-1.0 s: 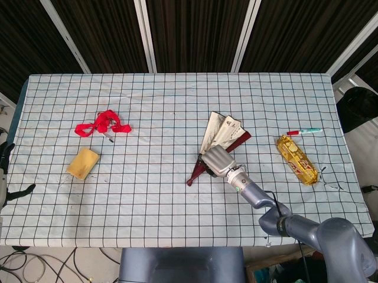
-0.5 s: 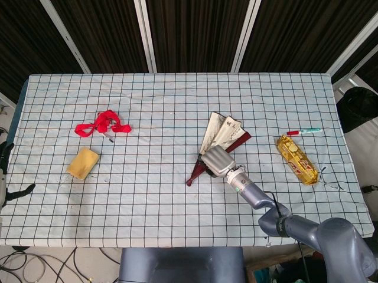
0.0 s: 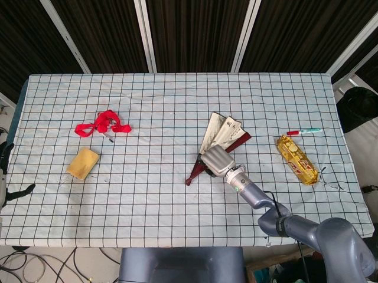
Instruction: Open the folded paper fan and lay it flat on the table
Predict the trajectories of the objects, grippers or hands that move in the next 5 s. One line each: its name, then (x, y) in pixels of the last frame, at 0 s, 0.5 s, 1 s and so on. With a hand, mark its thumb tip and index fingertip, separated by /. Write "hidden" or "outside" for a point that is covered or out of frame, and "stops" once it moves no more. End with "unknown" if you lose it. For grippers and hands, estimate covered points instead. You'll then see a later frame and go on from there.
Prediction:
paper folding fan with dark red ribs: (219, 142) (214, 143) (194, 133) (177, 136) (177, 132) (171, 126) (162, 120) (159, 119) (160, 117) (169, 115) (190, 115)
left robot hand: (34, 185)/(14, 144) (35, 186)/(14, 145) (37, 185)/(15, 143) (57, 163)/(41, 119) (97, 146)/(95, 115) (116, 146)/(115, 123) (129, 141)/(128, 123) (143, 134)/(141, 122) (141, 128)/(141, 122) (133, 123)/(134, 119) (133, 120)/(133, 117)
right robot hand: (206, 169)/(200, 162) (200, 167)/(195, 160) (187, 148)/(183, 140) (184, 137)/(178, 131) (178, 130)/(175, 127) (170, 121)/(169, 117) (162, 114)/(161, 110) (158, 112)/(157, 109) (168, 113)/(166, 107) (194, 113)/(192, 107) (221, 112)/(220, 108)

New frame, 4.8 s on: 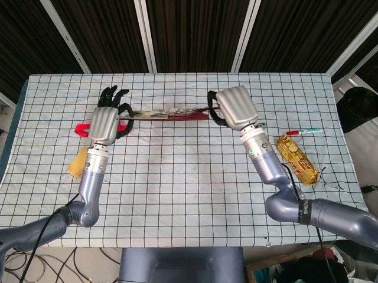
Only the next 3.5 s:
paper folding fan with dark red ribs: (180, 115) (205, 116) (219, 123) (228, 132) (234, 141) (236, 152) (237, 157) (237, 157)
left robot hand: (131, 120)/(132, 116) (135, 121)/(135, 118) (136, 129)/(135, 126) (135, 139)/(134, 137) (130, 146)/(130, 141) (123, 153)/(122, 135) (88, 165)/(83, 133) (57, 175)/(48, 134)
right robot hand: (211, 111)/(211, 107) (234, 113)/(234, 109) (246, 120)/(246, 116) (253, 136)/(253, 132) (257, 154)/(257, 148) (259, 180)/(253, 155) (278, 196)/(275, 156) (297, 199)/(299, 157)

